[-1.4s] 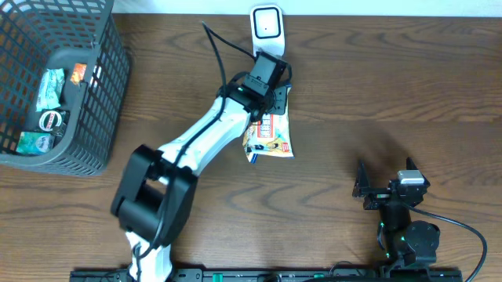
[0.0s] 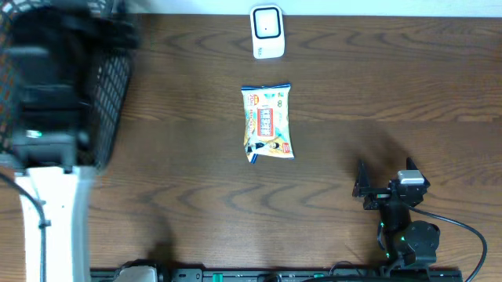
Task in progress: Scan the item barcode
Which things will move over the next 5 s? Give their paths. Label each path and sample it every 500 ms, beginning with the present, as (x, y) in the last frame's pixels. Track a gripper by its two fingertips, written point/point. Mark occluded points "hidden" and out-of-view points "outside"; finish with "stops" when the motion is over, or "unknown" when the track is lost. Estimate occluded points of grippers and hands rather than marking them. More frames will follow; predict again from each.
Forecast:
small teal tissue pack: hidden hidden hidden (35, 143) (35, 143) (35, 143) hidden hidden hidden hidden (5, 39)
robot's left gripper: (66, 5)/outside outside/(38, 27) outside/(34, 87) (16, 135)/(38, 106) (17, 147)/(34, 118) (27, 158)/(40, 131) (31, 153)/(41, 133) (37, 152)/(42, 144) (42, 159)/(48, 147) (36, 150)/(38, 147) outside

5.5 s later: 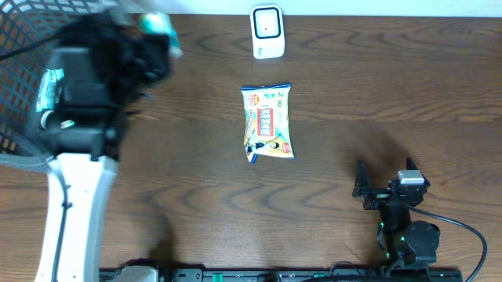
small teal tissue pack: (161, 33) hidden (226, 119) (229, 121) stops
robot's left gripper: (163, 44)/(168, 42) (213, 96)/(218, 95) (217, 118)/(222, 118) (217, 117)/(242, 118) (175, 55)/(210, 49) (15, 34)/(51, 9) (9, 53)/(47, 31) (23, 85)/(60, 77) (33, 84)/(66, 83) (48, 91)/(63, 91) (53, 96)/(55, 95)

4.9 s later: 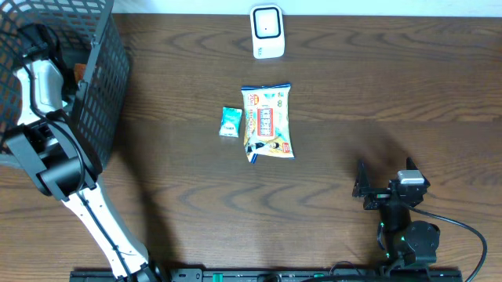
mint green wrapped packet: hidden (19, 56) (109, 55) (207, 67) (278, 76) (314, 93) (322, 115) (322, 118) (314, 113) (325, 115) (325, 115)
robot's left gripper: (54, 95)/(55, 95) (2, 50)/(4, 49) (93, 36)/(94, 35) (209, 68)/(211, 67) (285, 70)/(287, 69) (312, 92)/(314, 91) (320, 112)/(322, 111) (312, 117)/(323, 113) (301, 112)/(312, 106) (279, 116)/(299, 105) (289, 69)/(312, 64)

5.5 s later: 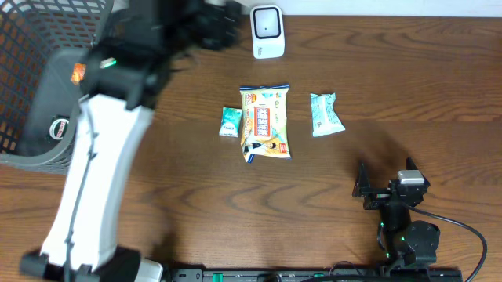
dark box with round white label: (59, 129) (59, 129) (59, 129) (59, 129) (59, 129) (59, 129) (56, 129) (58, 66) (136, 44) (264, 85) (288, 117)
robot's left gripper: (184, 1)/(218, 2) outside/(19, 30) (8, 112)/(31, 76) (40, 132)/(59, 101) (44, 144)/(64, 113) (57, 144)/(73, 118) (61, 136)/(71, 121) (2, 84)/(10, 61) (125, 31)/(140, 16) (252, 73)/(274, 72) (286, 111)/(306, 113)

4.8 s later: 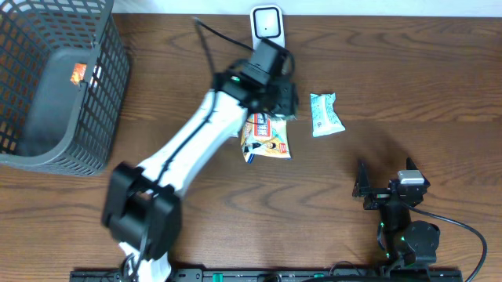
dark box with round white label: (284, 112) (294, 124) (300, 132) stops
small orange tissue pack: (85, 75) (85, 75) (85, 75) (85, 75) (85, 75) (85, 75) (85, 75) hidden hidden (6, 25) (137, 28)
robot's left gripper: (273, 99)/(293, 100) (289, 121)/(308, 123) (288, 118)/(317, 120) (216, 16)/(255, 13) (5, 10)/outside (28, 66)/(47, 32) (72, 93)/(83, 62) (89, 86)/(97, 67) (87, 89)/(88, 87) outside/(1, 38) (139, 39)/(141, 37)

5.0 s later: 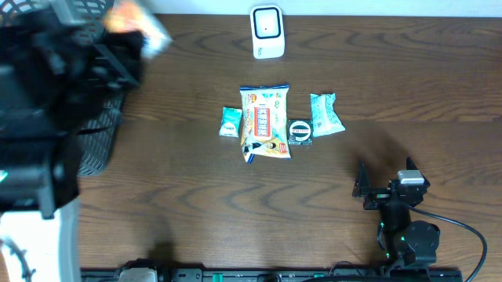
small orange tissue pack: (137, 28) (233, 81) (214, 99) (206, 110) (198, 124) stops
robot's left gripper: (139, 39)/(141, 37) (219, 86)/(221, 86) (206, 102)/(209, 102) (202, 104)/(206, 105) (184, 110)/(209, 113) (131, 109)/(180, 103) (129, 119)/(178, 114) stops
robot's right gripper: (361, 161)/(403, 159) (361, 161)/(403, 159) (361, 161)/(403, 159) (361, 161)/(403, 159) (361, 161)/(403, 159) (361, 161)/(403, 159) (344, 165)/(384, 150) (338, 201)/(376, 162) (343, 157)/(383, 127) (332, 118)/(367, 92) (321, 114)/(344, 100)

